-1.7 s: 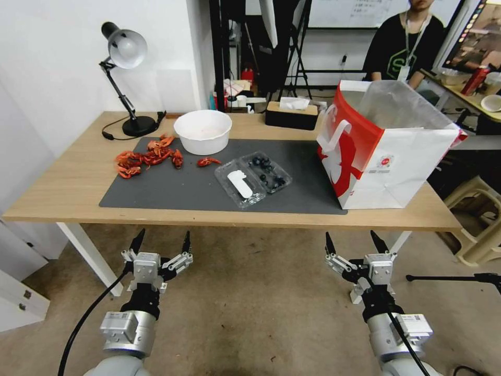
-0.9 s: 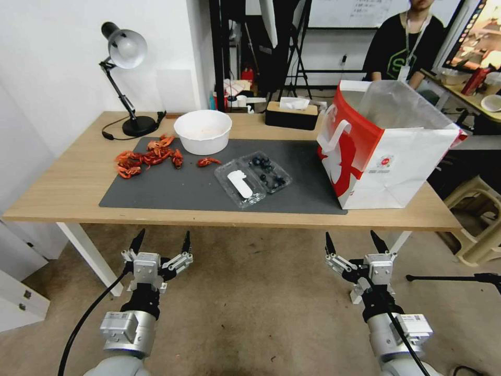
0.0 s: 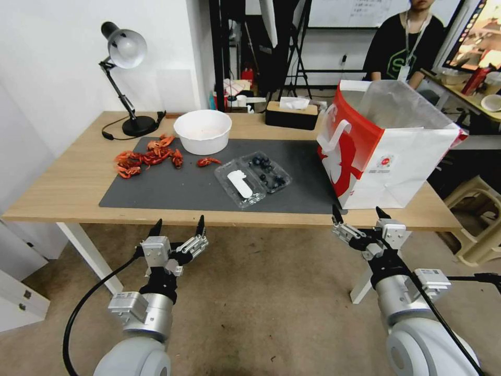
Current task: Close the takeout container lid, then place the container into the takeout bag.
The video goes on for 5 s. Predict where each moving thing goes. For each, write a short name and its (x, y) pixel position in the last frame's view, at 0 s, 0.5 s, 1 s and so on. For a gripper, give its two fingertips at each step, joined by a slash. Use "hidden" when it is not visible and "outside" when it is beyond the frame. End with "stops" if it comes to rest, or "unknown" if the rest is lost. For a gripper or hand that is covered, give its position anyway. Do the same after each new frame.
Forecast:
robot's left gripper: (164, 221)/(203, 217) (162, 221)/(202, 217) (161, 222)/(200, 217) (157, 223)/(196, 217) stops
robot's right gripper: (377, 208)/(334, 205) (359, 189)/(323, 188) (325, 177)/(294, 176) (310, 173)/(281, 171) (312, 176)/(283, 176) (315, 177)/(285, 177) (318, 179)/(288, 179) (317, 184)/(286, 184) (314, 189)/(284, 189) (312, 184)/(281, 183) (344, 164)/(304, 170)

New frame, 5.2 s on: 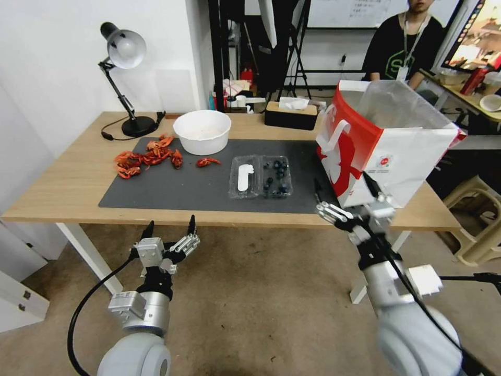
clear plastic blueberry container: (261, 177) (261, 177) (261, 177) (261, 177) (261, 177) (261, 177) (260, 176) (261, 173) (267, 171) (271, 170) (274, 171)
robot's left gripper: (155, 222)/(193, 217) (155, 223)/(194, 218) (181, 213)/(214, 207) (233, 214)/(246, 191) (253, 203)/(262, 176) (251, 201)/(260, 174) (251, 197)/(260, 171) (246, 186)/(263, 168) (251, 169)/(275, 159) (266, 164)/(285, 146) (272, 175)/(282, 152)
robot's right gripper: (366, 174)/(319, 181) (369, 222)/(320, 225) (365, 224)/(319, 226) (363, 229)/(319, 230) (370, 228)/(326, 229) (372, 226)/(328, 226) (376, 225)/(331, 224) stops

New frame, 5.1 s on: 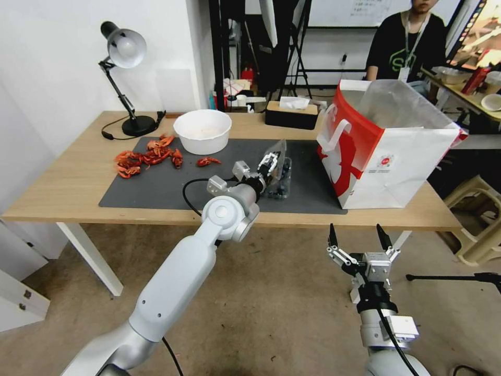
robot's left gripper: (272, 176)/(281, 154) (278, 179)/(282, 172) (282, 180)/(282, 180) (282, 182)/(282, 181) (280, 183)/(281, 183) (281, 183)/(281, 183) (283, 183)/(283, 183) (278, 178)/(278, 178) (243, 163)/(255, 161) (193, 169)/(224, 175) (167, 193)/(201, 196)
robot's right gripper: (376, 225)/(332, 225) (378, 207)/(337, 202) (357, 197)/(326, 186) (324, 183)/(300, 169) (303, 180)/(282, 165) (297, 179)/(279, 168) (288, 178)/(282, 174) (286, 177)/(286, 177) stops

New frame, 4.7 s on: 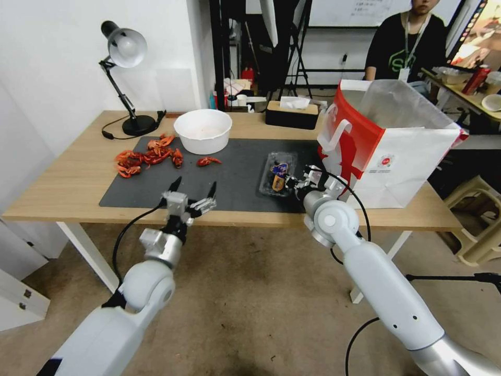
clear plastic blueberry container: (279, 174) (279, 172) (279, 171) (307, 116) (333, 75) hidden hidden hidden hidden hidden hidden
robot's left gripper: (180, 180)/(214, 184) (159, 202)/(194, 205) (152, 214)/(187, 215) (149, 212)/(184, 213) (149, 210)/(185, 211) (152, 210)/(188, 211) (151, 211)/(187, 212) (150, 211)/(186, 212) (151, 214)/(186, 214) (152, 217)/(187, 217) (153, 218)/(188, 218)
robot's right gripper: (286, 175)/(286, 175) (288, 174)/(288, 174) (286, 170)/(286, 170) (303, 113)/(303, 113) (398, 58)/(398, 58) (423, 99)/(414, 92) (435, 61)/(418, 38) (370, 102)/(335, 105) (365, 179)/(323, 187) (359, 222)/(320, 224) (360, 221)/(321, 223)

